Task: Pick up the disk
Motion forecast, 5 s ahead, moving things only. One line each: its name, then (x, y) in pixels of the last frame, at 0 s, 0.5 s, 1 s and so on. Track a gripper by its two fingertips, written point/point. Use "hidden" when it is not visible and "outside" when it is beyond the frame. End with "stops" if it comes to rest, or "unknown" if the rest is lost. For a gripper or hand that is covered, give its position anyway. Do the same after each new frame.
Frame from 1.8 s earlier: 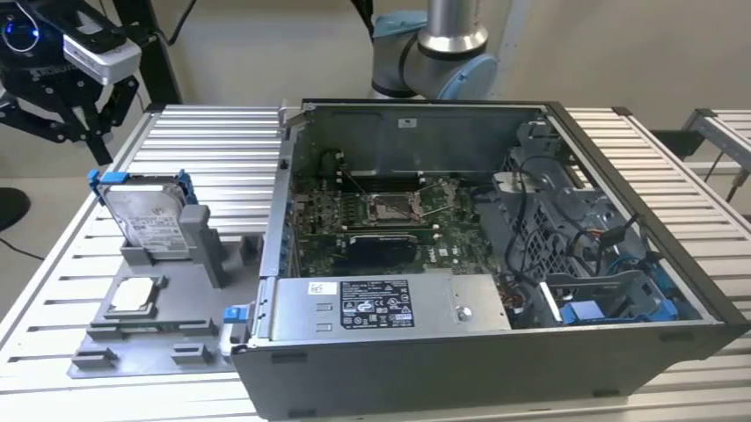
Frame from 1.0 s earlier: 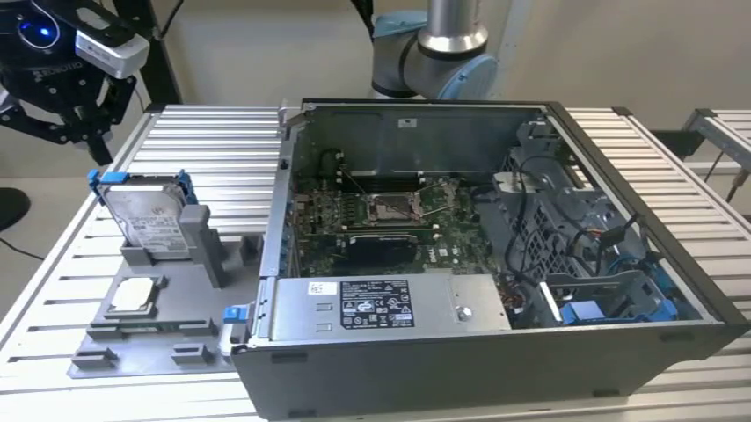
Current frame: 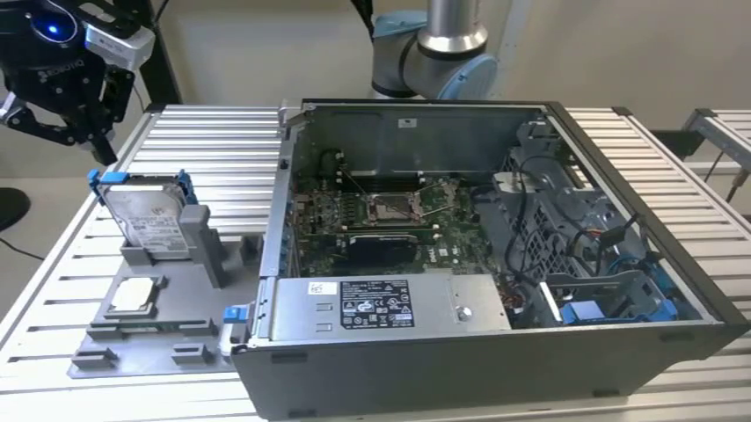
gripper: (110, 163)/(110, 163) (110, 163)/(110, 163) (109, 163)/(109, 163) (109, 163)/(109, 163) (109, 163)/(109, 163) (109, 163)/(109, 163) (109, 163)/(109, 163) (108, 164)/(108, 164) (105, 164)/(105, 164) (108, 141)/(91, 176) (110, 132)/(87, 181)

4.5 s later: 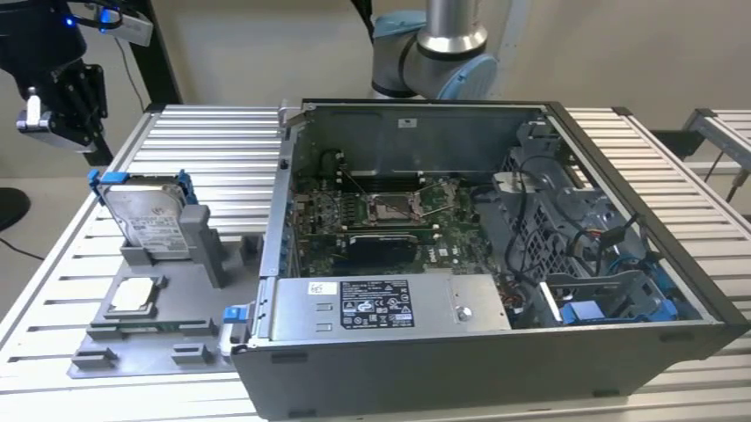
gripper: (108, 141)/(91, 176) (110, 132)/(87, 181) (111, 132)/(87, 181) (112, 132)/(88, 181) (117, 133)/(95, 181) (121, 133)/(99, 180) (124, 138)/(104, 184) (126, 144)/(107, 191) (125, 153)/(105, 201) (129, 159)/(110, 207) (133, 164)/(114, 213)

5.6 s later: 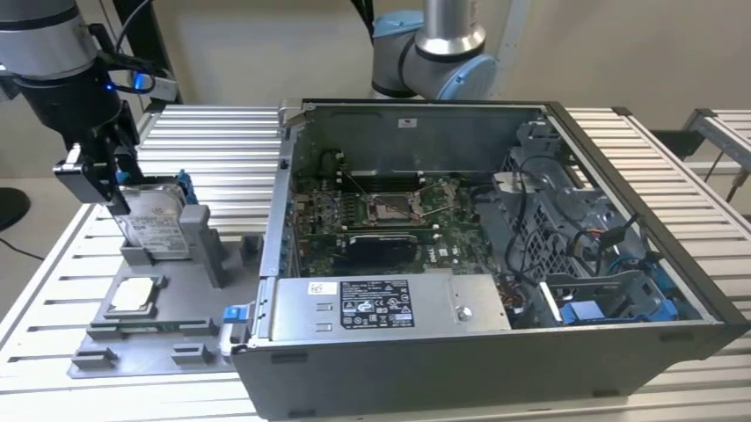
gripper: (136, 171)/(118, 219) (138, 176)/(121, 224) (141, 181)/(124, 230) (143, 186)/(127, 235) stops

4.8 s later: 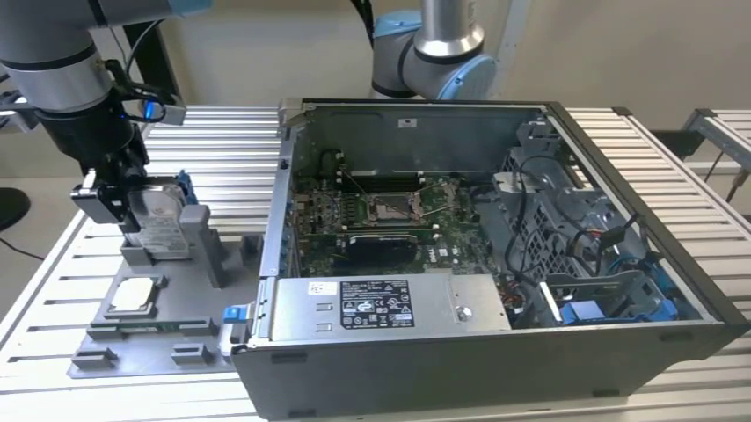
gripper: (145, 189)/(129, 237) (141, 218)/(141, 218) stops

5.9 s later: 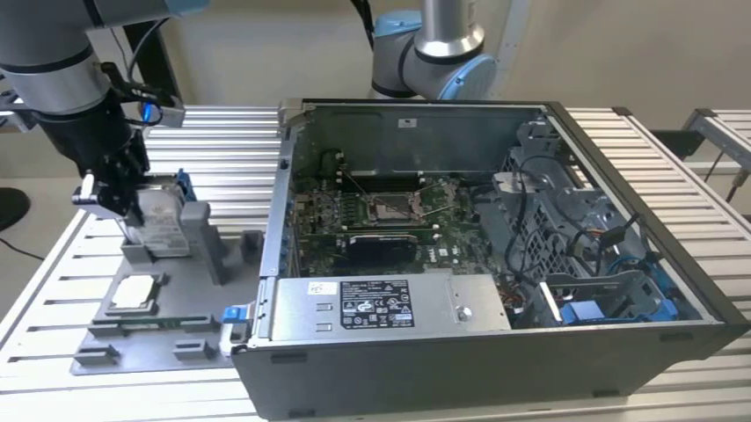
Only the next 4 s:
hard disk in blue caddy: (150, 213) (150, 213) (150, 212) (149, 211) (146, 204) (144, 196) (142, 189) (139, 181) (136, 175)
gripper: (141, 217)/(141, 217) (141, 217)/(141, 217) (141, 217)/(141, 217) (139, 214)/(139, 214) (136, 208)/(136, 208) (132, 199)/(132, 199) (128, 192)/(128, 192) (125, 187)/(125, 187) (119, 174)/(119, 174)

